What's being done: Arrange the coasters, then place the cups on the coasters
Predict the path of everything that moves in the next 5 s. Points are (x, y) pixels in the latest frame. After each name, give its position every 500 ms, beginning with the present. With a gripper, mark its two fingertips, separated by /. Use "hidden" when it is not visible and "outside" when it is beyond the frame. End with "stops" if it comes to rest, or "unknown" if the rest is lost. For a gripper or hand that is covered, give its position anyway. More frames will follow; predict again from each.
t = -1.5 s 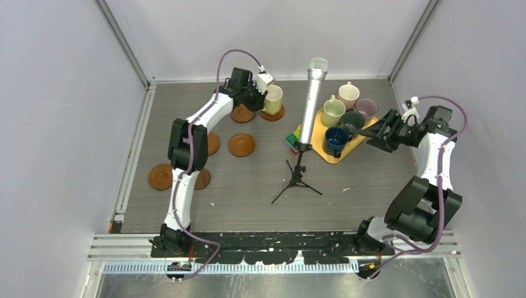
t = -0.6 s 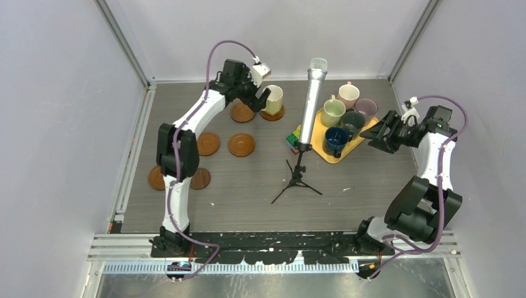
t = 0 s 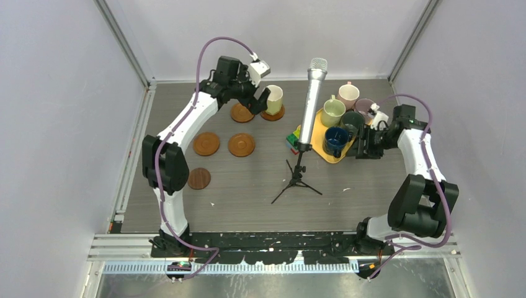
dark blue mug: (335, 142) (331, 137) (327, 132) (324, 128) (324, 128) (322, 128) (319, 127) stops
robot's left gripper: (253, 92)/(267, 108) (260, 99)/(273, 114) (265, 106)/(278, 121) (270, 112)/(283, 126) (270, 111)/(283, 126) (270, 112)/(283, 126) (272, 113)/(284, 127) (285, 119)/(296, 133) (288, 117)/(300, 130) (288, 124)/(297, 136) (286, 134)/(294, 146)
robot's right gripper: (347, 154)/(356, 156) (333, 152)/(341, 153) (321, 138)/(328, 140) (322, 137)/(333, 139) (338, 134)/(343, 134) (328, 142)/(330, 142) (313, 137)/(317, 137) (320, 127)/(324, 127) (338, 124)/(342, 125) stops

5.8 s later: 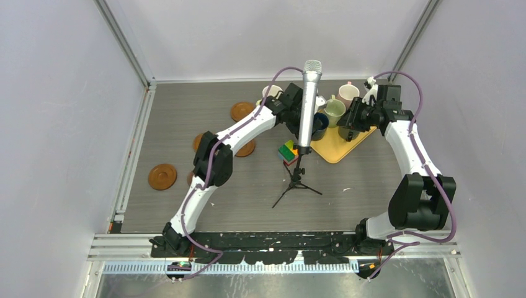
dark blue mug: (318, 126) (318, 126) (318, 126) (317, 124) (313, 117) (281, 90) (231, 90) (236, 101) (238, 106) stops
robot's left gripper: (299, 126)/(311, 142) (296, 128)/(307, 140) (299, 126)/(306, 135) (302, 131)/(303, 133) (299, 125)/(301, 127) (268, 99)/(271, 101) (221, 100)/(223, 102) (227, 105)/(229, 107) (230, 110)/(232, 111) (232, 109)/(234, 110) (231, 113)/(235, 115)

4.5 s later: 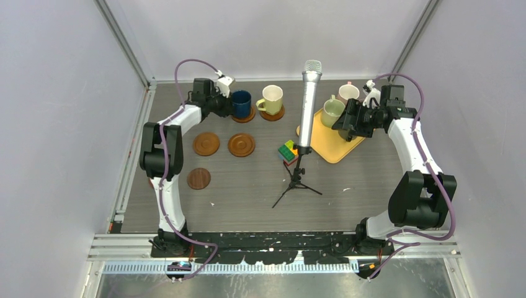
dark grey mug: (348, 128) (348, 128) (348, 128) (348, 128) (348, 128) (347, 127) (336, 128) (324, 129) stops
robot's left gripper: (232, 109)/(234, 110) (231, 113)/(235, 116) (225, 110)/(237, 118) (220, 98)/(234, 108) (225, 108)/(239, 117) (225, 108)/(239, 116) (231, 109)/(244, 118) (245, 116)/(258, 126) (272, 121)/(283, 132) (295, 125)/(306, 139) (307, 130)/(317, 143)
robot's right gripper: (333, 128)/(348, 133) (333, 128)/(348, 133) (334, 129)/(349, 134) (344, 131)/(361, 133) (344, 133)/(356, 136) (345, 135)/(349, 136) (336, 137)/(339, 139) (314, 136)/(321, 139) (304, 125)/(313, 128) (342, 116)/(356, 125) (345, 119)/(358, 128)

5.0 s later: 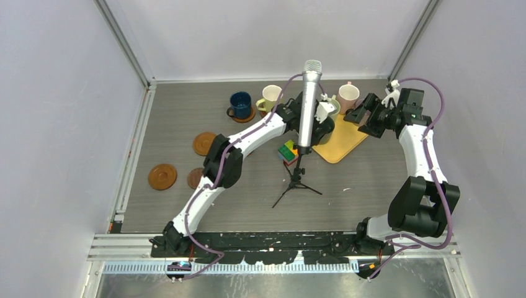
dark grey mug: (322, 130) (322, 130) (318, 128) (300, 104) (230, 87) (232, 115) (234, 135) (239, 137) stops
robot's left gripper: (307, 130)/(317, 143) (306, 136)/(309, 140) (303, 137)/(305, 140) (292, 118)/(294, 120) (216, 98)/(219, 100) (216, 137)/(219, 139) (225, 145)/(227, 147) (229, 146)/(232, 147) (231, 146)/(233, 148) (229, 146)/(235, 151) (226, 147)/(234, 154)

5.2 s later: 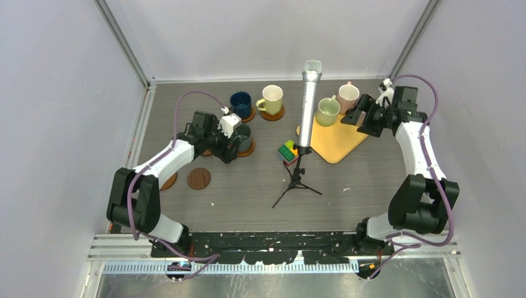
light green mug: (327, 111) (327, 111) (327, 111) (327, 111) (327, 111) (324, 116) (321, 122) (317, 127) stops
robot's left gripper: (223, 144)/(236, 156) (222, 133)/(237, 146) (221, 134)/(236, 147) (221, 134)/(237, 148) (222, 135)/(237, 148) (224, 132)/(239, 145) (242, 125)/(254, 142) (266, 127)/(275, 143) (284, 111)/(288, 131) (296, 107)/(296, 128) (304, 113)/(301, 133)
robot's right gripper: (342, 121)/(356, 129) (335, 107)/(349, 111) (336, 108)/(345, 111) (334, 108)/(341, 110) (336, 110)/(338, 111) (334, 114)/(335, 115) (327, 123)/(329, 122) (316, 114)/(324, 111) (330, 120)/(342, 123) (342, 114)/(357, 120) (346, 115)/(360, 121)

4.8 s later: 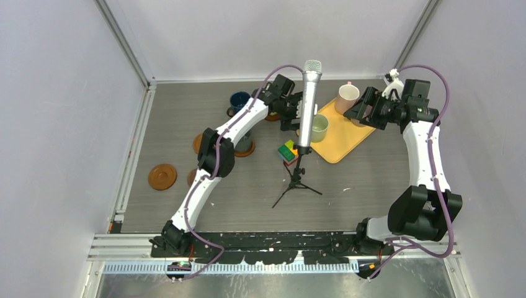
light green mug: (317, 128) (318, 128) (319, 128) (319, 128) (315, 114) (289, 85) (230, 74) (192, 118) (196, 127) (199, 135) (201, 137)
robot's left gripper: (300, 110)/(298, 130) (307, 116)/(303, 135) (304, 124)/(303, 137) (304, 130)/(304, 132) (304, 125)/(305, 128) (287, 92)/(289, 94) (216, 87)/(219, 88) (186, 139)/(189, 140) (188, 144)/(191, 145) (190, 148)/(193, 149) (193, 151)/(196, 152)

